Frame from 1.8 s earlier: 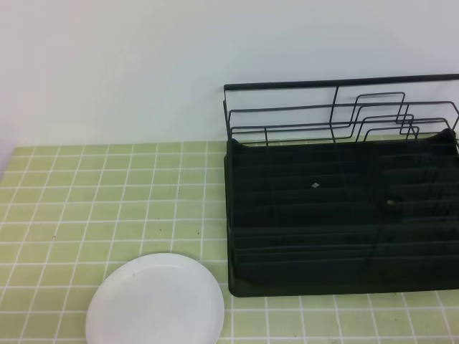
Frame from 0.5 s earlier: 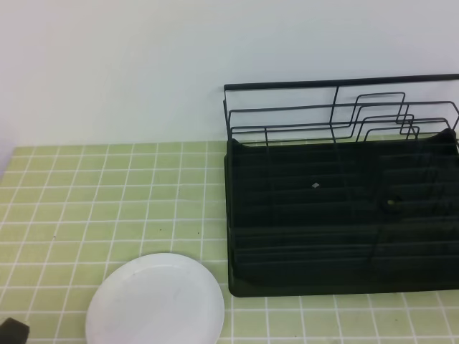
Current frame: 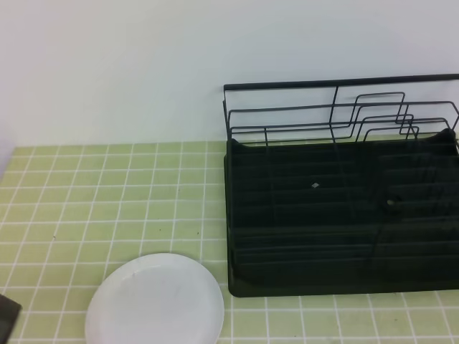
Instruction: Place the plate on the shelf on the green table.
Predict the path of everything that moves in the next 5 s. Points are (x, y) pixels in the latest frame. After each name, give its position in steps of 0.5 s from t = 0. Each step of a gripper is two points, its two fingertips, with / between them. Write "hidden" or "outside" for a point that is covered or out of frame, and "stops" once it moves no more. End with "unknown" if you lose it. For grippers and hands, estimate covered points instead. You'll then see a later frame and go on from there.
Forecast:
white round plate: (155, 310) (155, 310) (155, 310) (155, 310) (155, 310) (155, 310) (155, 310) (160, 310) (161, 310) (149, 273) (136, 231)
left gripper: (13, 302)/(9, 320) (23, 250)/(11, 281) (67, 268)/(66, 305) (76, 287)/(52, 306) (99, 274)/(88, 293) (114, 286)/(105, 305) (118, 281)/(109, 300) (120, 287)/(108, 306) (123, 285)/(110, 305) (103, 252)/(92, 266) (80, 219)/(70, 226)

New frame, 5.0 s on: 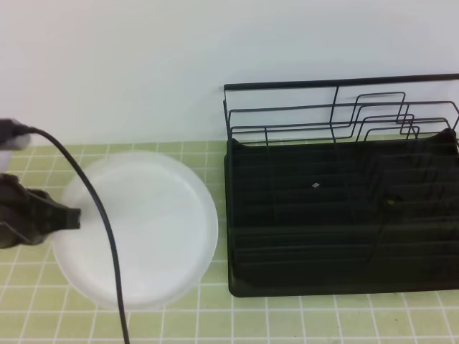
white round plate: (136, 231) (198, 228) (264, 226) (286, 229) (284, 229) (283, 231) (286, 236) (291, 245) (313, 257) (403, 147) (418, 112)
left gripper: (80, 219)/(70, 226) (122, 209)/(113, 219) (168, 201)/(159, 214) (192, 204)/(184, 216) (191, 204)/(182, 216) (191, 205)/(182, 217) (193, 210)/(183, 221) (206, 219)/(185, 225) (236, 239)/(196, 232) (229, 246)/(201, 234) (181, 216)/(165, 230)
right gripper: outside outside (442, 213)/(450, 233) (407, 197)/(415, 226) (394, 202)/(400, 227) (381, 210)/(386, 228) (374, 220)/(379, 230) (377, 226)/(382, 234) (389, 229)/(394, 237) outside outside

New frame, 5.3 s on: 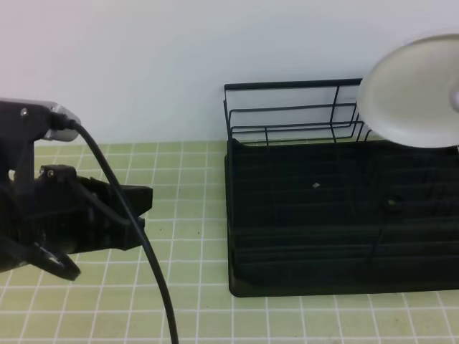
white round plate: (427, 91) (414, 89) (421, 72) (419, 76) (416, 79) (414, 89) (411, 100) (409, 113) (404, 130) (404, 138) (404, 144)
left gripper: (152, 198)/(143, 228) (149, 202)/(143, 234) (153, 211)/(145, 244) (153, 213)/(145, 247) (153, 215)/(145, 250) (154, 214)/(146, 249) (155, 214)/(148, 248) (155, 212)/(149, 246) (154, 210)/(149, 244) (156, 215)/(149, 249) (156, 216)/(149, 251)
right gripper: outside (456, 100)/(458, 90) outside outside (455, 90)/(458, 80) (454, 96)/(457, 86) (453, 104)/(456, 95) (451, 115)/(454, 106) (446, 134)/(450, 125) (446, 140)/(450, 130) (446, 144)/(450, 134)

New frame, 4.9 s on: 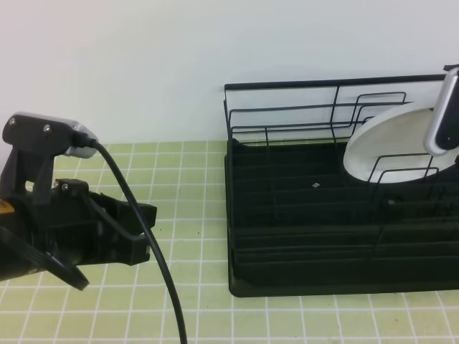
white round plate: (404, 142) (404, 153) (403, 148) stops
left gripper: (156, 216)/(149, 251) (156, 216)/(149, 251) (156, 212)/(149, 247) (151, 208)/(142, 249) (133, 198)/(114, 261) (128, 197)/(109, 263) (131, 199)/(114, 261) outside outside outside outside
right gripper: (446, 142)/(450, 133) (448, 150)/(451, 141) (449, 151)/(454, 134) (450, 135)/(457, 118) outside outside outside outside outside outside outside

